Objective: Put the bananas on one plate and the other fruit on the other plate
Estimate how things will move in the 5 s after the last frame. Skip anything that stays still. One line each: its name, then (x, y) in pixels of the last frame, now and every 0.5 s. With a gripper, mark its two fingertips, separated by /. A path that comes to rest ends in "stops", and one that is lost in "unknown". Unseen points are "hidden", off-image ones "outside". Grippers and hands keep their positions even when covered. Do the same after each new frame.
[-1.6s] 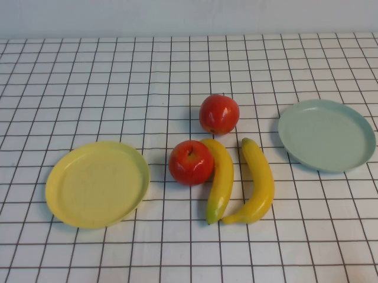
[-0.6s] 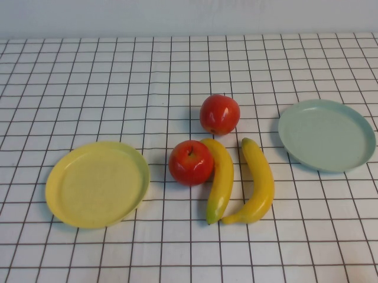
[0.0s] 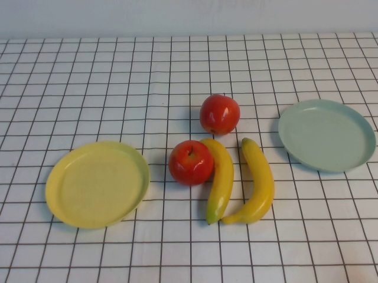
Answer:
red apple with stem: (191, 163) (191, 163) (191, 163) (191, 163) (191, 162) (191, 160) (188, 150) (139, 162) (90, 174) (81, 177) (89, 174)
robot's left gripper: outside outside (38, 172)/(41, 173) (122, 130)/(159, 152) (172, 138)/(204, 160) (176, 146)/(207, 166) (177, 133)/(203, 152) (108, 118)/(141, 135) (59, 166)/(92, 176) (64, 170)/(98, 179) (60, 111)/(101, 122)

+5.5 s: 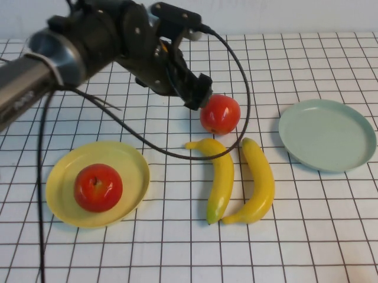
red apple with stem: (98, 187) (96, 178) (93, 180) (96, 180) (93, 186) (91, 192) stops
red apple: (220, 114) (220, 114) (221, 115) (217, 117) (169, 135) (121, 152) (125, 158) stops
robot's left gripper: (173, 84)/(206, 99) (210, 95)/(239, 111) (209, 102)/(236, 118) (205, 102)/(229, 116) (125, 98)/(152, 114) (96, 145)/(124, 156) (79, 111)/(114, 122) (44, 125)/(46, 126) outside outside outside

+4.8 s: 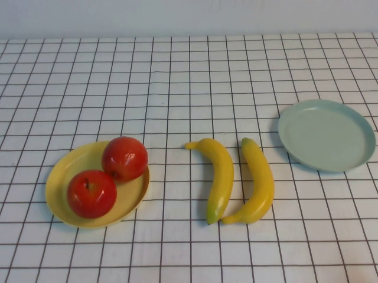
robot's right gripper: outside outside outside outside outside outside outside outside outside (366, 177)/(366, 177) (275, 154)/(292, 149)

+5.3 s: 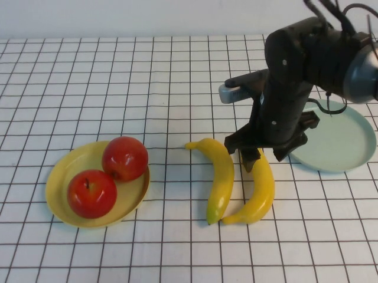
yellow banana: (258, 185) (261, 181) (288, 158) (364, 129) (355, 128) (346, 127) stops
yellow banana: (219, 176) (219, 176) (219, 176) (219, 176) (219, 176) (219, 176) (219, 176) (223, 172) (242, 151) (260, 130) (303, 129)
robot's right gripper: (248, 166)/(275, 157) (252, 185)/(275, 177) (271, 144)/(289, 137) (364, 136)/outside (340, 110)/(357, 104) (334, 100)/(357, 93) (221, 114)/(239, 104) (201, 157)/(227, 145) (214, 169)/(236, 159) (233, 123)/(250, 115) (322, 110)/(340, 104)

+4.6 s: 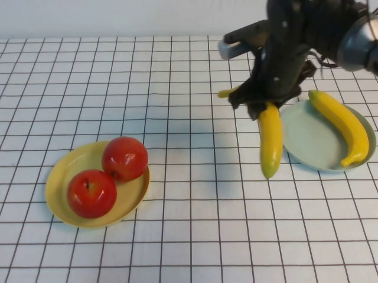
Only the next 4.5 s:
yellow banana: (264, 126) (313, 129) (330, 134) (328, 136) stops
robot's right gripper: (254, 114)/(271, 107) (323, 115)/(339, 109) (331, 122)/(351, 111) (296, 71)/(298, 71) (274, 50)/(274, 50) (375, 128)/(375, 128) outside outside outside outside

